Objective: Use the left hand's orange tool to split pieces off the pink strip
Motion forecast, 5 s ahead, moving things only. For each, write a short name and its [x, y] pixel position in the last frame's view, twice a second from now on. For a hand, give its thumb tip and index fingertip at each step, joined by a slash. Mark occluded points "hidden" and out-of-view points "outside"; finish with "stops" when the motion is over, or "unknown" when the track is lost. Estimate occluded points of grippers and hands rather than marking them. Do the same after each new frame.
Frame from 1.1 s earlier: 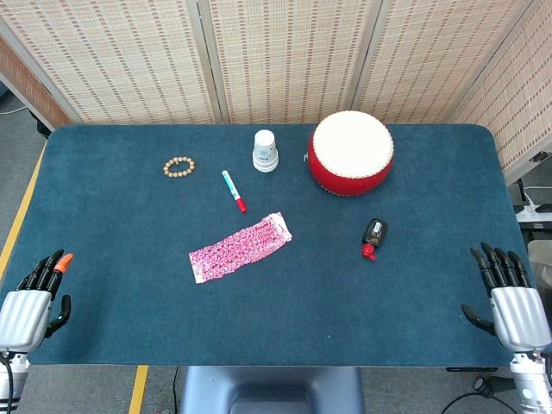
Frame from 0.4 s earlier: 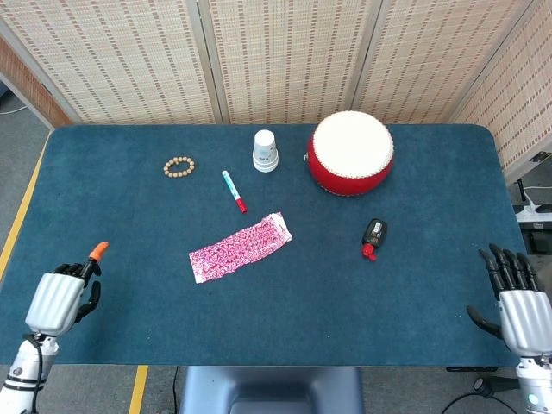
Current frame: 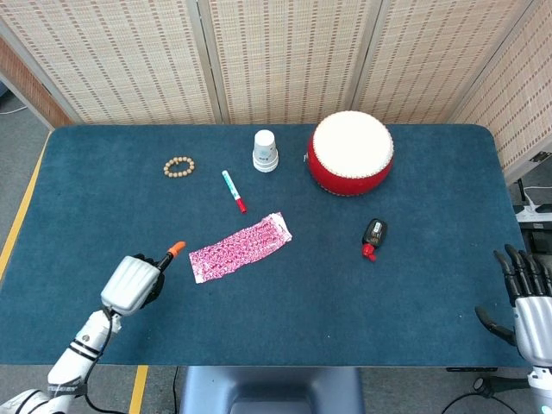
pink patterned card: [202, 266] [202, 266] [202, 266] [202, 266] [200, 266] [191, 267] [161, 271] [139, 280] stops
left robot hand: [162, 275]/[183, 243] [199, 285]/[222, 259] [203, 287]/[225, 264] [193, 282]/[210, 264] [189, 279]/[201, 264] [180, 280]/[192, 267] [149, 286]/[160, 270] [133, 286]/[145, 268] [185, 276]/[204, 250] [193, 281]/[204, 267] [196, 282]/[209, 266]
right robot hand: [477, 308]/[496, 252] [504, 298]/[522, 250] [504, 298]/[519, 251] [502, 298]/[516, 251] [500, 298]/[512, 251] [497, 298]/[509, 252] [494, 299]/[503, 253] [491, 300]/[498, 253] [487, 299]/[493, 253] stops

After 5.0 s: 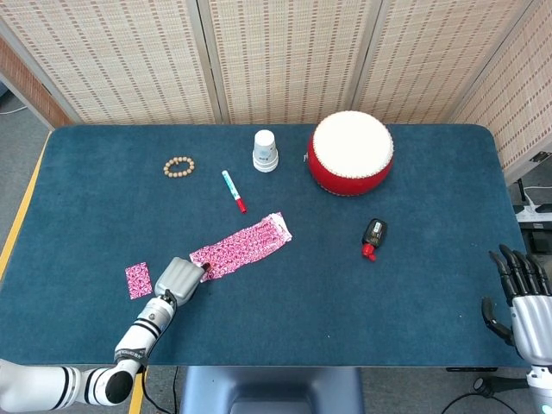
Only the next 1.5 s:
pink and white patterned card: [204, 264] [201, 260] [173, 254] [160, 250]
left robot hand: [197, 282]/[210, 267] [193, 279]/[205, 263] [166, 273]/[177, 254] [154, 267]/[165, 249]

